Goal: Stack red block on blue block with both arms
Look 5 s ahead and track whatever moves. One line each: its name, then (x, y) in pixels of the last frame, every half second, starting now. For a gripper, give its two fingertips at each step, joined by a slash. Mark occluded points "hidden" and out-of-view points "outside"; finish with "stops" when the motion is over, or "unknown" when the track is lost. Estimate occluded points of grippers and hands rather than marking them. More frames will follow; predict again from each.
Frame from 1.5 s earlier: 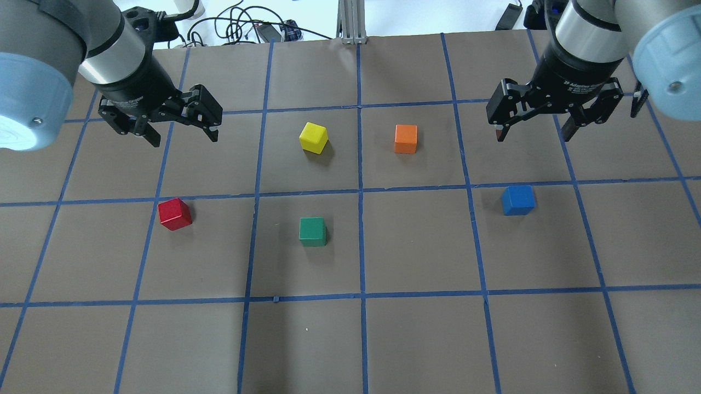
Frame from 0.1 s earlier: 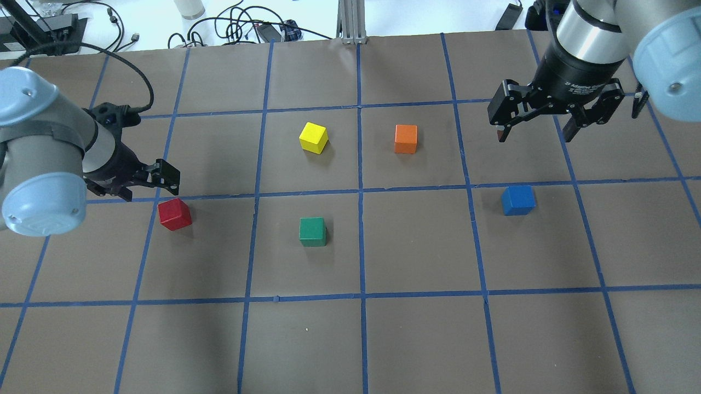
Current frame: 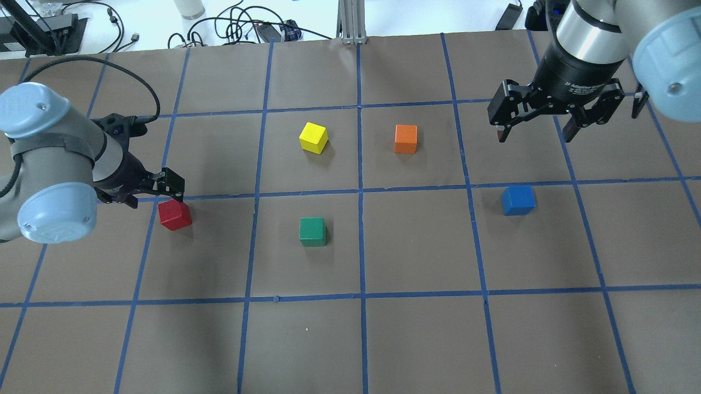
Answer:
red block: (174, 214) (172, 211) (169, 207) (168, 201) (209, 158) (289, 158) (351, 173) (373, 186) (379, 192) stops
robot's left gripper: (138, 204)/(180, 198) (148, 214)/(187, 208) (151, 222)/(186, 217) (156, 206)/(179, 203) (194, 158)/(218, 157) (282, 160)/(306, 159) (340, 177)/(364, 176) (365, 191)/(388, 192) (364, 193)/(399, 194) (316, 153)/(359, 150) (213, 101)/(262, 95)
robot's right gripper: (502, 137)/(562, 137) (502, 136)/(562, 136) (502, 136)/(562, 136) (502, 136)/(562, 136) (502, 136)/(562, 136) (503, 136)/(563, 136) (503, 136)/(563, 136) (504, 135)/(563, 135) (503, 135)/(563, 135) (486, 138)/(544, 145) (424, 145)/(474, 153)

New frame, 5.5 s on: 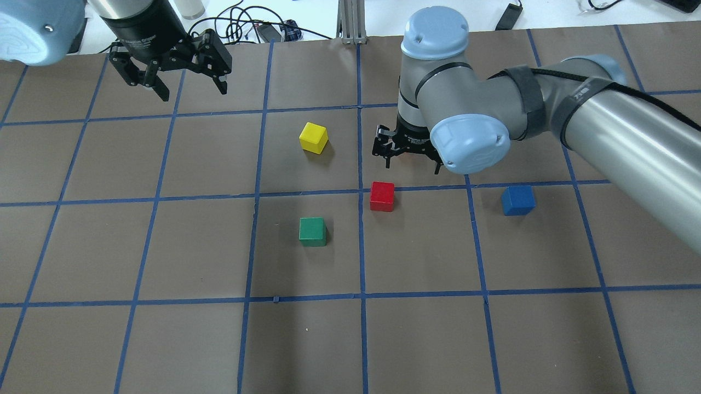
red block: (382, 196) (382, 196) (382, 196) (386, 192) (414, 182) (485, 178) (523, 182) (537, 184) (534, 185) (530, 186) (526, 187)
robot's left gripper: (170, 97)/(224, 91) (170, 110)/(223, 104) (174, 123)/(226, 117) stops
robot's right gripper: (391, 164)/(435, 170) (370, 174)/(409, 181) (365, 181)/(402, 189) (372, 186)/(396, 192) (399, 169)/(423, 173) (479, 170)/(507, 172) (522, 176)/(549, 176) (525, 175)/(551, 176) (521, 175)/(546, 177) (514, 175)/(539, 177) (513, 176)/(538, 178)

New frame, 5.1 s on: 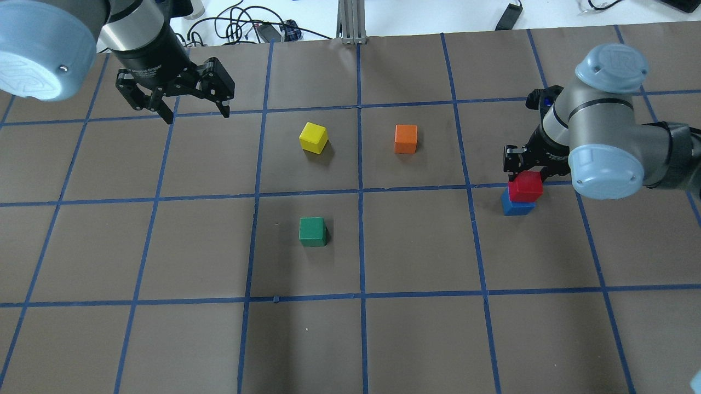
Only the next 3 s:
robot's right gripper: (513, 177)/(538, 179) (513, 180)/(538, 182) (511, 180)/(541, 183) (513, 169)/(553, 172) (526, 135)/(576, 138) (473, 125)/(524, 131) (469, 104)/(522, 109)

